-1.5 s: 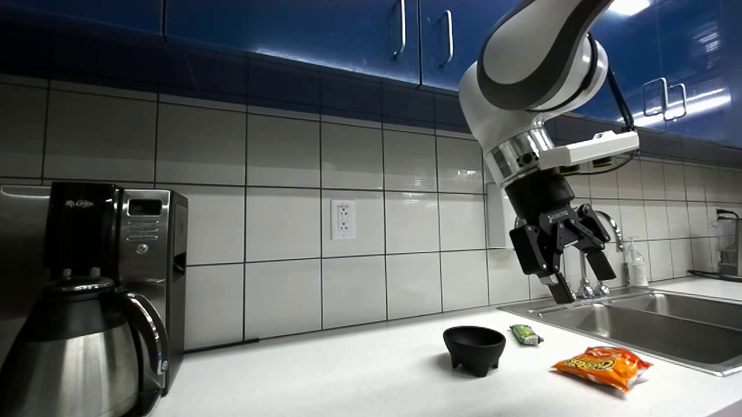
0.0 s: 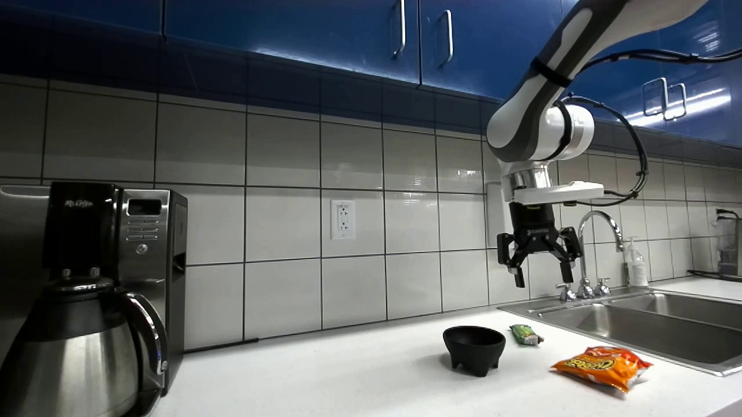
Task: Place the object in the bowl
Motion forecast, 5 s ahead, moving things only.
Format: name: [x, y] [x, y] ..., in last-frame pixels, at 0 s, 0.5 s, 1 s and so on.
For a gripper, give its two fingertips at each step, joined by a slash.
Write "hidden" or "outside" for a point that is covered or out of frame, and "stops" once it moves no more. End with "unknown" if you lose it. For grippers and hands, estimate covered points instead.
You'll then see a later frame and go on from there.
green snack packet: [526, 335] [526, 335] [526, 335] [526, 335] [526, 335] [526, 335] [526, 335] [526, 335] [523, 333] [525, 322] [533, 310]
gripper: [566, 282]/[523, 288] [554, 288]/[514, 292] [544, 299]/[506, 303] [545, 311]/[509, 315] [547, 318]/[512, 321] [540, 326]/[505, 329] [536, 333]/[503, 335] [535, 336]/[507, 337] [528, 337]/[513, 338] [529, 325]/[514, 326] [539, 314]/[523, 314]

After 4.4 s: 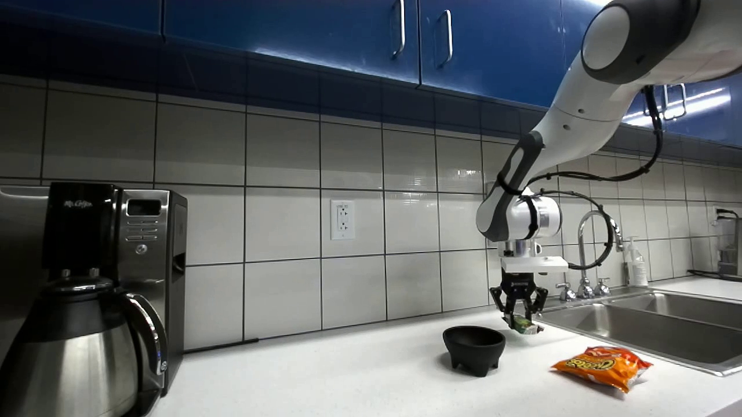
green snack packet: [523, 324] [533, 311] [529, 308] [507, 304] [484, 303] [473, 311] [471, 325] [468, 331] stops
gripper: [528, 328]/[513, 329] [537, 315]/[522, 315] [535, 312]/[519, 312] [510, 307]/[494, 309] [488, 305]/[472, 307] [476, 313]/[461, 315] [475, 327]/[460, 329] [477, 324]/[453, 328] [486, 315]/[451, 321] [507, 304]/[471, 311] [538, 302]/[499, 309]

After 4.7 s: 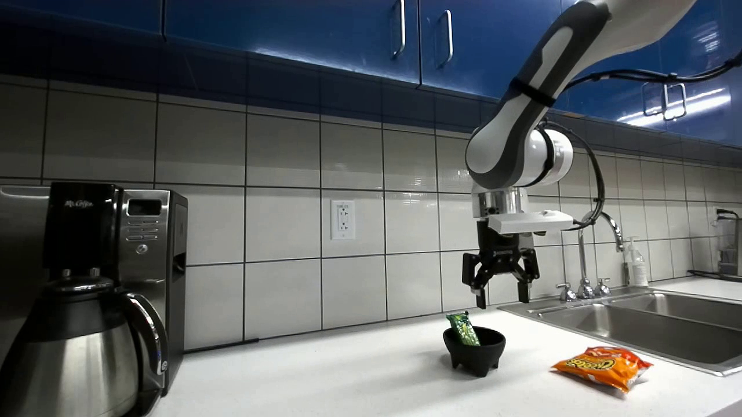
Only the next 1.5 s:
gripper: [521, 302]/[484, 308] [553, 303]/[512, 310] [569, 296]/[526, 302] [569, 298]/[527, 304]

